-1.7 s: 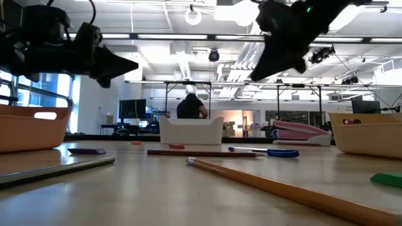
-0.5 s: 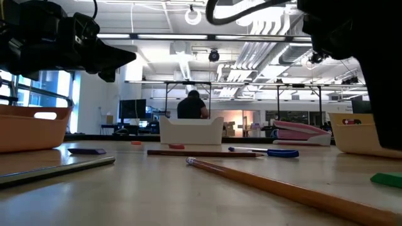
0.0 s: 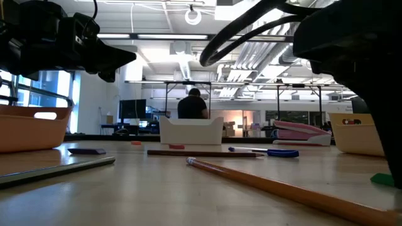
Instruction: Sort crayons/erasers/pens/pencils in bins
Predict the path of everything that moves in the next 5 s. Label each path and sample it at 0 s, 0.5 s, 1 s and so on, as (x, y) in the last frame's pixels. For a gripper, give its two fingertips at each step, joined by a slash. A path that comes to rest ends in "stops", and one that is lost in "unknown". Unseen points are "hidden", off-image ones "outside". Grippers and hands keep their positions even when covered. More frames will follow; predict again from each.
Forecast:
green eraser: (391, 180) (388, 164) (378, 91) (376, 56) hidden hidden hidden hidden hidden hidden hidden
robot's right gripper: outside outside (385, 65)/(391, 66) (382, 92)/(385, 92) (394, 150)/(398, 150) (392, 148)/(401, 147) (377, 86)/(379, 87) outside outside outside outside

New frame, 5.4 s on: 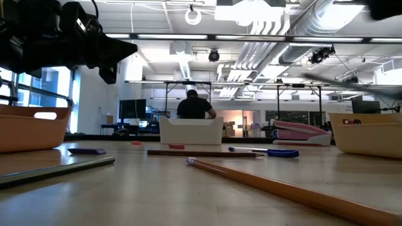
pale green pencil: (363, 89) (257, 101) (235, 77) (236, 44) (236, 40) (236, 36) (236, 35) (236, 36) (215, 36) (130, 55) (67, 75)
robot's left gripper: (138, 48)/(138, 48) (139, 50)/(139, 50) (142, 50)/(142, 50) (172, 42)/(172, 42) (213, 25)/(214, 19) (234, 29)/(236, 20) (237, 24)/(238, 20) (237, 23)/(237, 23) (220, 25)/(220, 25) (152, 52)/(152, 51) (78, 83)/(78, 83)
robot's right gripper: (392, 102)/(393, 103) (241, 108)/(241, 109) (234, 75)/(234, 75) (235, 40)/(234, 41) (235, 41)/(235, 41) (234, 39)/(234, 39) (235, 37)/(235, 37) (234, 41)/(233, 45) (234, 47)/(231, 57) (232, 71)/(232, 72) (232, 75)/(232, 75)

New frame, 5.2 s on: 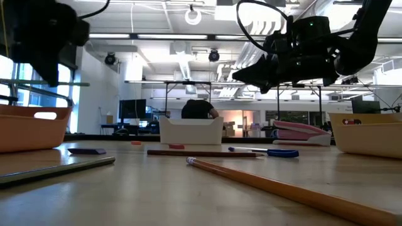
pale green pencil: (41, 82) (26, 101) hidden hidden hidden hidden hidden hidden hidden hidden hidden
robot's left gripper: (58, 88)/(59, 88) (34, 107)/(34, 107) (31, 116)/(31, 116) (24, 130)/(24, 130) (24, 127)/(27, 129) (86, 85)/(86, 85) (182, 45)/(182, 45) (179, 43)/(179, 43) (166, 41)/(166, 41) (158, 43)/(158, 43) (155, 46)/(155, 46)
robot's right gripper: (232, 76)/(232, 76) (232, 78)/(232, 78) (232, 78)/(232, 78) (232, 78)/(232, 78) (232, 78)/(232, 78) (232, 79)/(232, 79) (233, 82)/(233, 82) (232, 83)/(232, 83) (235, 70)/(235, 70) (248, 71)/(248, 71) (252, 75)/(252, 76)

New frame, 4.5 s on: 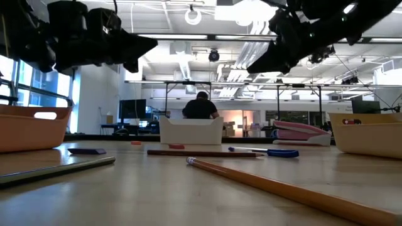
white pen with blue cap: (263, 151) (263, 151) (263, 151) (263, 151) (263, 151) (260, 151) (260, 150) (262, 137) (254, 111) (229, 99) (199, 100)
robot's left gripper: (158, 43)/(158, 43) (155, 46)/(155, 46) (155, 48)/(155, 48) (155, 51)/(155, 51) stops
robot's right gripper: (248, 71)/(248, 71) (252, 75)/(252, 76) (252, 83)/(254, 86) (259, 97)/(265, 102) (275, 135)/(285, 136) (280, 155)/(288, 154) (288, 158)/(291, 158) (286, 140)/(287, 140) (273, 110)/(274, 111) (239, 85)/(240, 86) (210, 104)/(211, 104)

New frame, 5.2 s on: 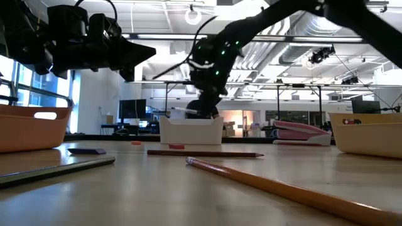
purple eraser: (87, 151) (87, 151) (87, 151) (87, 151) (87, 151) (87, 151) (87, 151) (87, 151) (87, 151) (87, 151) (95, 146)
robot's left gripper: (156, 52)/(156, 52) (156, 53)/(156, 53) (156, 53)/(156, 53) (156, 54)/(156, 54) (156, 54)/(156, 54) (161, 58)/(161, 58) (170, 84)/(170, 84) (166, 85)/(166, 85) (140, 116)/(139, 116) (110, 149)/(98, 151) (105, 160)/(99, 162)
robot's right gripper: (204, 114)/(205, 114) (206, 129)/(207, 129) (207, 124)/(209, 124) (197, 95)/(197, 95) (217, 65)/(217, 65) (247, 56)/(247, 56) (250, 56)/(250, 56) (250, 58)/(250, 58) stops

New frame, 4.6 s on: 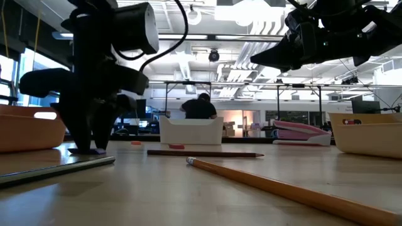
purple eraser: (87, 151) (98, 145) (121, 126) (164, 91) (176, 146) (176, 146) (176, 146) (176, 146) (185, 126) (236, 90) (321, 82)
robot's left gripper: (109, 153)/(96, 155) (105, 159)/(101, 161) (130, 133)/(128, 133) (183, 93)/(183, 91) (192, 77)/(192, 76) (172, 82)/(172, 82) (153, 85)/(153, 85) stops
robot's right gripper: (251, 60)/(251, 60) (251, 60)/(251, 60) (251, 61)/(251, 61) (248, 68)/(248, 68) (230, 90)/(231, 98) (212, 106)/(212, 109) (188, 133)/(184, 132) (185, 148)/(184, 147) (195, 125)/(195, 125) (241, 97)/(241, 97) (330, 77)/(330, 77)

